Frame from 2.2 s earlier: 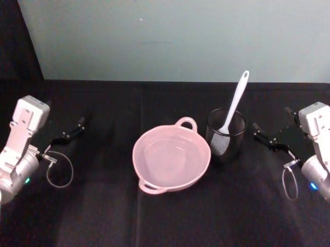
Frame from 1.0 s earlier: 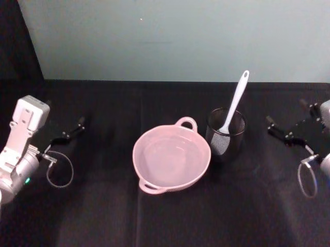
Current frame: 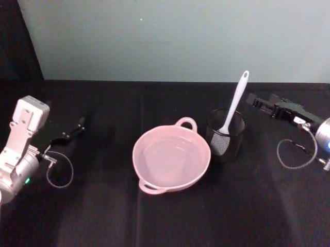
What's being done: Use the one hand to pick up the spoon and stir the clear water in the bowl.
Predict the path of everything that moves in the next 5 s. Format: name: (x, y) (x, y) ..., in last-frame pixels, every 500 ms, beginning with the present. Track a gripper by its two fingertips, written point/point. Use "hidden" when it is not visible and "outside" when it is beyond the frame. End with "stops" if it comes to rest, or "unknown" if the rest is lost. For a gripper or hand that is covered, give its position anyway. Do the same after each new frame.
white silicone spatula: (230, 114) (230, 114) (230, 114) (231, 114) (231, 114) (237, 108) (246, 77) (220, 62) (187, 99) (177, 132) (178, 125)
robot's right gripper: (249, 99)/(270, 98) (235, 91)/(255, 91) (227, 87)/(246, 87) (229, 87)/(245, 87) (234, 87)/(241, 87) (239, 85)/(242, 85) (251, 53)/(254, 52) (230, 28)/(234, 25) (179, 81)/(182, 77) (178, 113)/(181, 109) (153, 114)/(156, 110)

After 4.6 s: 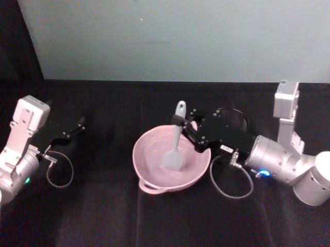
white silicone spatula: (176, 137) (178, 122) (182, 112) (182, 129) (169, 119) (184, 106) (192, 119) (186, 144) (185, 132) (184, 121) (179, 121)
robot's right gripper: (174, 118)/(176, 114) (151, 108)/(154, 104) (175, 87)/(179, 84) (177, 110)/(180, 107) (159, 99)/(162, 96) (182, 78)/(186, 75) (195, 98)/(199, 95) (184, 120)/(187, 117) (161, 120)/(164, 116) (163, 96)/(167, 92) (179, 102)/(183, 98)

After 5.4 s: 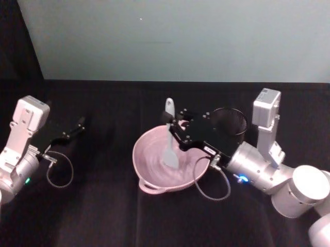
white silicone spatula: (170, 135) (166, 115) (183, 120) (173, 124) (176, 116) (178, 124) (168, 125) (174, 121) (176, 129) (163, 129) (174, 115)
robot's right gripper: (163, 115)/(167, 111) (159, 94)/(163, 91) (182, 94)/(185, 91) (162, 108)/(166, 105) (168, 87)/(172, 84) (176, 101)/(180, 98) (154, 104)/(158, 101) (169, 88)/(173, 85) (171, 109)/(175, 105) (149, 108)/(152, 105) (165, 86)/(169, 83)

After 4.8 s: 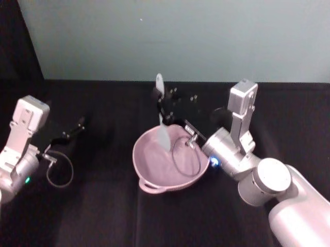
white silicone spatula: (162, 114) (183, 119) (171, 135) (175, 139) (184, 134) (193, 129) (184, 131) (170, 130) (172, 121) (181, 125) (168, 130)
robot's right gripper: (154, 91)/(158, 88) (177, 93)/(181, 91) (156, 110)/(160, 107) (163, 115)/(166, 112) (184, 107)/(187, 104) (190, 112)/(193, 109) (181, 104)/(184, 101) (161, 120)/(165, 117) (169, 97)/(172, 94) (182, 103)/(186, 100) (156, 116)/(159, 112)

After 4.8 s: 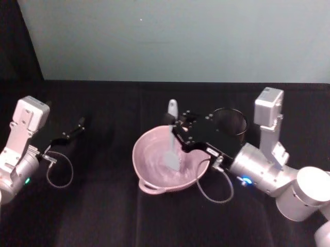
white silicone spatula: (172, 137) (162, 120) (180, 121) (170, 136) (164, 125) (175, 115) (192, 101) (221, 74) (233, 80) (233, 93) (227, 109)
robot's right gripper: (166, 116)/(170, 113) (156, 102)/(159, 99) (176, 97)/(180, 94) (161, 118)/(164, 114) (150, 105)/(154, 101) (171, 91)/(175, 88) (185, 75)/(189, 73) (234, 35)/(238, 33) (249, 43)/(253, 42) (237, 64)/(240, 63) (231, 80)/(234, 80)

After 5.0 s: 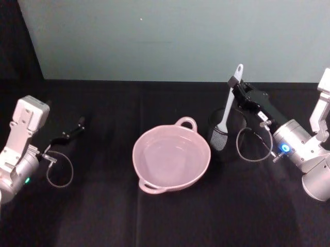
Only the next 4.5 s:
white silicone spatula: (227, 109) (228, 112) (229, 112) (231, 112) (232, 113) stops
robot's right gripper: (231, 80)/(234, 80) (231, 83)/(234, 82) (227, 82)/(237, 81) (223, 83)/(241, 80) (226, 83)/(247, 78) (236, 93)/(261, 80) (236, 99)/(262, 80) (281, 98)/(312, 83) (296, 97)/(329, 86) (296, 97)/(328, 86)

